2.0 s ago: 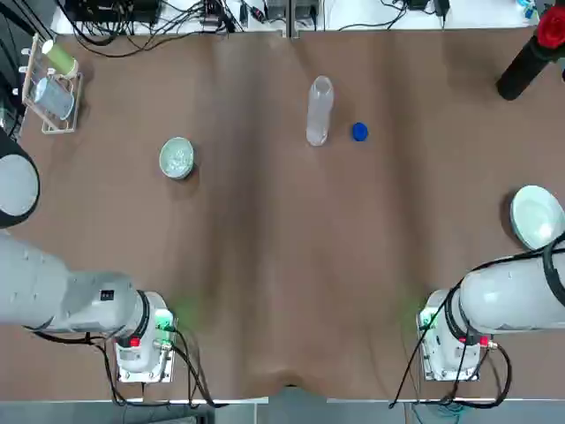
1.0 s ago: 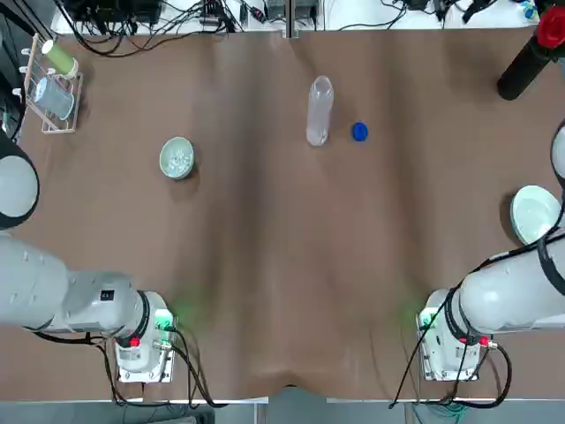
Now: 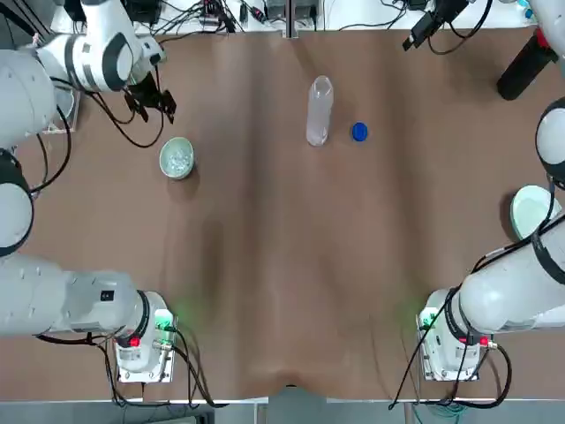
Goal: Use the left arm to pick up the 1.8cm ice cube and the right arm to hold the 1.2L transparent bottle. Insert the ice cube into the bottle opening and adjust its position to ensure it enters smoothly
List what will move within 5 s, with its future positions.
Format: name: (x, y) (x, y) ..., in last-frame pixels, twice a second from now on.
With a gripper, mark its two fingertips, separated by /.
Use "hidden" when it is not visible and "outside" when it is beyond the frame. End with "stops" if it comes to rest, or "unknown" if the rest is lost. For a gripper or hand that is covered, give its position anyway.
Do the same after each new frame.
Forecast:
small clear ice cube: (180, 162) (180, 162) (180, 162) (180, 162) (180, 162) (180, 162) (180, 162) (180, 162) (180, 162) (179, 159) (177, 151)
left gripper: (147, 121)/(172, 123) (156, 142)/(180, 143) (159, 148)/(183, 149) (163, 154)/(186, 154) (166, 159)/(188, 160) (168, 161)/(188, 162) (171, 163)/(187, 165) (174, 163)/(184, 164) (175, 163)/(184, 164) (175, 159)/(183, 161) (173, 151)/(180, 153)
right gripper: (403, 45)/(406, 50) (398, 47)/(401, 53) (386, 54)/(389, 65) (375, 62)/(378, 77) (363, 70)/(367, 89) (351, 80)/(355, 103) (339, 91)/(343, 117) (329, 101)/(330, 128) (325, 104)/(326, 130) (323, 105)/(323, 130) (321, 105)/(321, 129)

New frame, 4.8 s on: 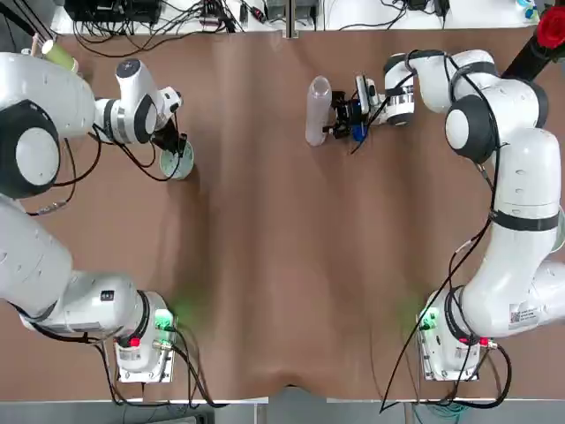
small clear ice cube: (178, 155) (175, 145) (184, 119) (194, 93) (221, 70) (261, 63) (289, 63) (308, 61) (319, 63) (320, 71) (322, 79)
left gripper: (174, 155)/(182, 156) (170, 145)/(178, 148) (180, 118)/(188, 121) (190, 92)/(198, 94) (217, 70)/(227, 71) (257, 63)/(266, 64) (285, 63)/(294, 63) (304, 63)/(313, 61) (315, 65)/(324, 62) (316, 72)/(326, 70) (317, 80)/(327, 78)

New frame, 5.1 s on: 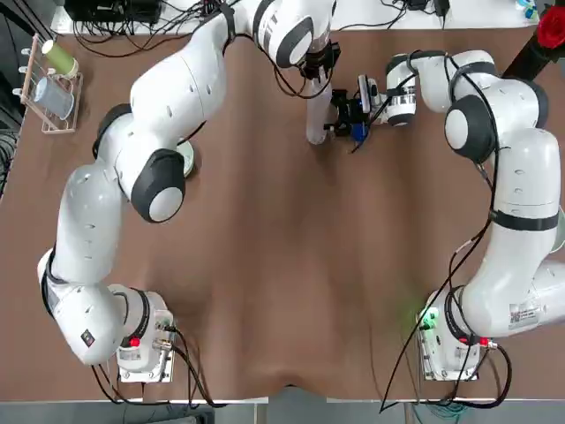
small clear ice cube: (322, 80) (320, 81) (320, 81) (317, 109) (315, 136) stops
left gripper: (318, 81)/(328, 79) (316, 82)/(326, 80) (315, 82)/(326, 80) (308, 82)/(327, 74) (292, 77)/(320, 65) (248, 58)/(275, 49) (203, 39)/(231, 33) (148, 39)/(178, 37) outside outside outside
right gripper: (321, 104)/(323, 126) (321, 104)/(323, 126) (321, 104)/(323, 126) (324, 101)/(325, 125) (329, 97)/(330, 123) (345, 91)/(349, 116) (361, 85)/(368, 108) (385, 70)/(391, 89) (414, 51)/(418, 62) (436, 30)/(440, 35) outside

